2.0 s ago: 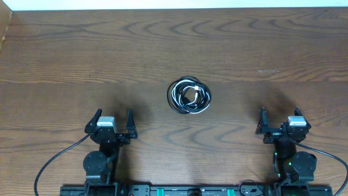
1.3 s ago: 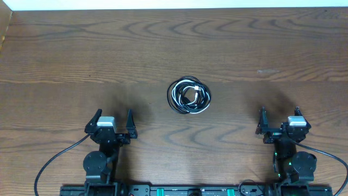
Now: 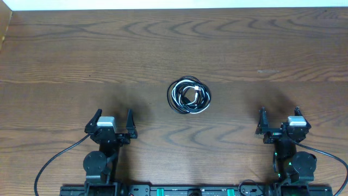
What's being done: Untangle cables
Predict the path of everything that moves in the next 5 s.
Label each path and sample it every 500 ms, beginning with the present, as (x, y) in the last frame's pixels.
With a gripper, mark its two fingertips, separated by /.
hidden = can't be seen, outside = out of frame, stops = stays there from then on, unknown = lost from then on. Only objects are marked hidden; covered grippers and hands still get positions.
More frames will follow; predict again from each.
robot's left gripper: (101, 109)/(130, 112) (101, 109)/(130, 112) (101, 109)/(130, 112) (104, 109)/(132, 112) (117, 106)/(142, 115) (121, 91)/(146, 93) (145, 94)/(171, 95) (165, 97)/(193, 97) (175, 102)/(190, 99) (177, 108)/(190, 103) (183, 106)/(192, 102)

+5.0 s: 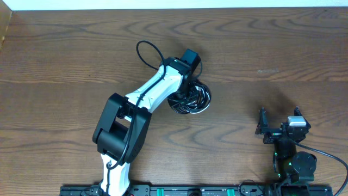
long black cable: (189, 94) (190, 94) (191, 93) (189, 91) (193, 97) (193, 97) (193, 95) (192, 88) (183, 84) (175, 88) (167, 92)
white cable: (191, 95) (191, 95) (191, 96) (190, 95) (192, 100) (192, 100) (192, 98) (191, 91) (191, 87) stops
robot's left gripper: (183, 106)/(192, 102) (186, 102)/(187, 101) (191, 86)/(192, 86) (191, 69)/(192, 69) (181, 79)/(197, 75) (187, 90)/(205, 86) (197, 87)/(198, 86) (212, 42)/(213, 42) (191, 43)/(192, 43) (150, 53)/(152, 53) (120, 69)/(134, 62)

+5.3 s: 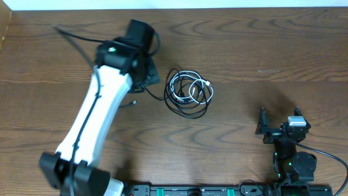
long black cable: (163, 94) (163, 94) (163, 94) (164, 92) (169, 84) (156, 80) (152, 82) (169, 85) (164, 94) (158, 104) (155, 110)
white cable: (191, 87) (191, 87) (191, 87) (191, 87) (192, 87) (190, 87) (188, 90) (186, 95) (187, 96) stops
shorter black cable: (189, 98) (189, 98) (189, 98) (189, 98) (188, 97) (187, 95) (186, 97) (184, 101) stops
robot's left gripper: (139, 81)/(154, 77) (164, 83)/(182, 84) (170, 78)/(186, 80) (178, 82)/(179, 82) (182, 45)/(183, 45) (135, 32)/(136, 31) (123, 24)/(124, 23) (179, 33)/(180, 32) (124, 48)/(129, 46) (128, 65)/(152, 59) (168, 95)/(188, 97)

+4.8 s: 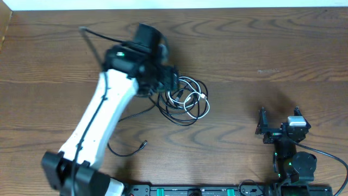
long black cable: (155, 110) (155, 110) (155, 110) (155, 110) (155, 110) (155, 110) (155, 110) (158, 109) (160, 108) (162, 110) (168, 109)
white cable: (189, 97) (189, 97) (189, 97) (189, 97) (189, 97) (189, 97) (189, 97) (193, 96) (189, 88) (187, 85) (190, 87)
robot's left gripper: (158, 86)/(181, 86) (183, 108)/(199, 113) (192, 107)/(207, 113) (193, 104)/(206, 110) (193, 104)/(201, 107) (193, 104)/(200, 107) (193, 107)/(198, 109) (199, 105)/(200, 105) (207, 73)/(209, 73) (197, 67)/(198, 67) (212, 58)/(213, 58)

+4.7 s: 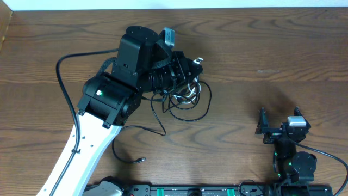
long black cable: (163, 112) (172, 107) (181, 102) (186, 97) (156, 92) (124, 98) (115, 102) (119, 98) (122, 96) stops
white cable: (188, 86) (191, 88) (194, 90) (196, 91) (194, 90) (187, 88) (182, 88) stops
robot's left gripper: (203, 70)/(204, 70) (216, 57)/(217, 56) (228, 51)/(229, 50) (222, 47)/(222, 47) (149, 9)/(149, 9) (39, 57)/(40, 56) (40, 86)/(59, 64) (109, 71)/(128, 62) (142, 73)/(161, 64) (145, 69)/(160, 59) (154, 67)/(156, 66)

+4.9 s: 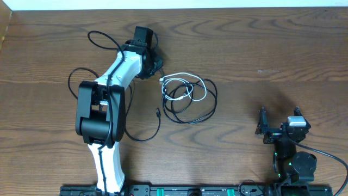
long black cable: (121, 96) (125, 94) (129, 92) (103, 98) (97, 100) (94, 97) (93, 91) (92, 89) (92, 89) (92, 87) (79, 80)
white cable: (181, 87) (174, 87) (167, 86) stops
robot's left gripper: (153, 68)/(158, 65) (154, 42)/(155, 41) (142, 25)/(143, 24) (65, 49)/(65, 48) (87, 75)/(102, 59) (106, 85)/(122, 72) (107, 67)/(108, 66) (54, 25)/(58, 21) (83, 68)/(102, 49) (104, 66)/(112, 57) (77, 18)/(78, 17)

